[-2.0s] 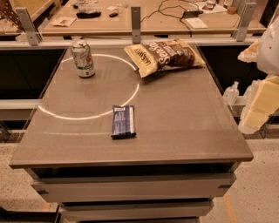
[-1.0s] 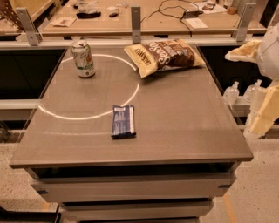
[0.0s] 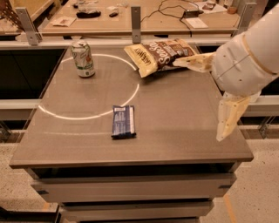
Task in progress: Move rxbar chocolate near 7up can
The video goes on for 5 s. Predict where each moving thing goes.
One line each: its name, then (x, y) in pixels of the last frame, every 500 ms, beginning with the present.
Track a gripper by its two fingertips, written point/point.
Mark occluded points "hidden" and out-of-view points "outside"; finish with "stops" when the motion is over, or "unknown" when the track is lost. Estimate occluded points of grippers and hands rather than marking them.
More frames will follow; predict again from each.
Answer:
robot gripper: (174, 63)/(219, 140) (144, 73)/(198, 136) (123, 85)/(181, 139) (111, 91)/(172, 140) (106, 95)/(168, 138) (103, 99)/(168, 134) (101, 102)/(167, 131) (101, 105)/(169, 125) (97, 111)/(167, 122) (91, 107)/(160, 112) (90, 108)/(157, 110)

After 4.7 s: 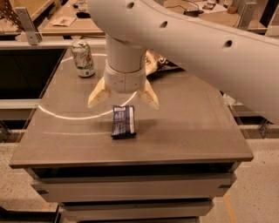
dark blue rxbar wrapper: (124, 122) (124, 122) (124, 122) (124, 122) (124, 122) (124, 122) (124, 122) (126, 120) (127, 110) (126, 98) (122, 81)
robot gripper: (89, 106)/(157, 108) (91, 109)/(156, 110) (93, 111)/(157, 112) (101, 121)/(154, 118) (97, 127)/(154, 122) (92, 131)/(153, 124) (95, 132)/(148, 125) (112, 129)/(140, 127) (115, 122)/(139, 122) (112, 110)/(137, 113) (108, 89)/(130, 98)

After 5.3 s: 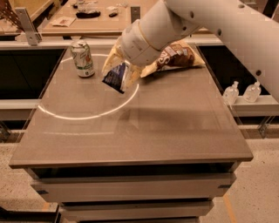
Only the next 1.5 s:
dark blue rxbar wrapper: (119, 70) (112, 62) (107, 60) (105, 60)
robot gripper: (104, 74)/(124, 88) (98, 64)/(116, 81) (94, 62)/(110, 78) (92, 61)/(105, 77)

